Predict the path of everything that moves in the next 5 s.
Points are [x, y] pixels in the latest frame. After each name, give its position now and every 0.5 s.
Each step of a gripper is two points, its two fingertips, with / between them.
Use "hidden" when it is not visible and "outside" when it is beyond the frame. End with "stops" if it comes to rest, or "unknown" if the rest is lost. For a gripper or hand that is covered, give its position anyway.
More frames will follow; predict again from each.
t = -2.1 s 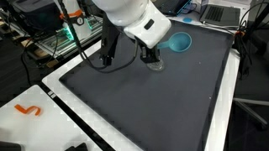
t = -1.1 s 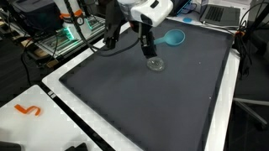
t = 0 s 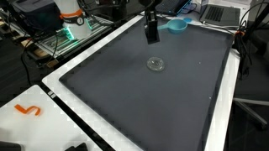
blue scoop with black grip block: [168, 30] [168, 18] [168, 7] [167, 7] [158, 23] [149, 40] [145, 52] [147, 57] [148, 61] stops
gripper: [150, 39]/[148, 30] [150, 26]/[148, 19] [149, 13]/[147, 7] [149, 14]/[146, 7] [137, 37]/[134, 29] [131, 51]/[127, 43] [135, 58]/[130, 50] [139, 63]/[133, 56] [139, 66]/[134, 58] stops

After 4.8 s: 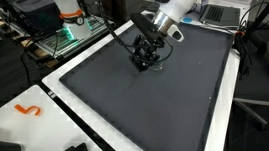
blue scoop with black grip block: [149, 61] [149, 61] [149, 61] [149, 62] [149, 62] [149, 62] [149, 62] [149, 61] [152, 58] [160, 46] [170, 34]
gripper: [139, 67]/[133, 59] [139, 67]/[133, 60] [139, 67]/[134, 60] [139, 68]/[133, 60] [139, 68]/[134, 60] [140, 68]/[134, 60] [140, 68]/[134, 60] [140, 67]/[134, 60] [143, 66]/[136, 58] [151, 53]/[144, 46] [162, 38]/[155, 33]

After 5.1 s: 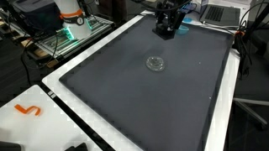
blue scoop with black grip block: [173, 31] [178, 29] [180, 34] [181, 35] [183, 37] [184, 37] [189, 38] [194, 38] [199, 38] [201, 40] [201, 43]
gripper: [164, 36]/[158, 31] [169, 32]/[163, 29] [171, 36]/[166, 33] [172, 38]/[167, 35] [173, 38]/[169, 35] [175, 39]/[171, 36] [178, 40]/[174, 36] [183, 40]/[178, 36] [185, 41]/[181, 36] [184, 45]/[181, 37] [181, 50]/[179, 40]

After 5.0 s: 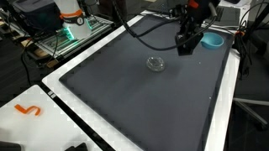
blue scoop with black grip block: [201, 43] [199, 45] [193, 46] [184, 46] [178, 43] [171, 41] [166, 39] [161, 37] [158, 34] [157, 33] [159, 31]
gripper: [181, 50]/[179, 40] [177, 55]/[175, 43] [172, 58]/[169, 46] [164, 60]/[160, 47] [159, 58]/[154, 47] [156, 56]/[150, 46] [152, 55]/[146, 45] [149, 53]/[143, 44] [147, 51]/[142, 42] [147, 49]/[142, 40] [148, 46]/[143, 39]

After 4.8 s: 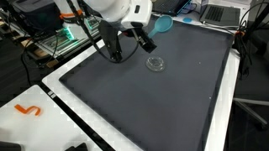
blue scoop with black grip block: [157, 32] [161, 31] [163, 31] [166, 32] [165, 32] [158, 27] [156, 23] [155, 19] [148, 28] [141, 42] [142, 53]
gripper: [148, 47]/[142, 39] [150, 45]/[145, 37] [154, 44]/[150, 36] [154, 44]/[152, 36] [150, 42]/[148, 35] [142, 35]/[140, 28] [138, 26]/[135, 20] [139, 23]/[136, 17] [135, 31]/[131, 24] [127, 49]/[122, 41] [132, 58]/[127, 50]

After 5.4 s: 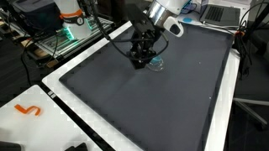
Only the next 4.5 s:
blue scoop with black grip block: [148, 60] [148, 62] [148, 64] [149, 65] [149, 65] [148, 66] stops
gripper: [136, 64]/[131, 56] [137, 70]/[133, 61] [135, 70]/[131, 61] [135, 71]/[131, 62] [135, 71]/[132, 62] [135, 72]/[131, 63] [135, 73]/[131, 64] stops

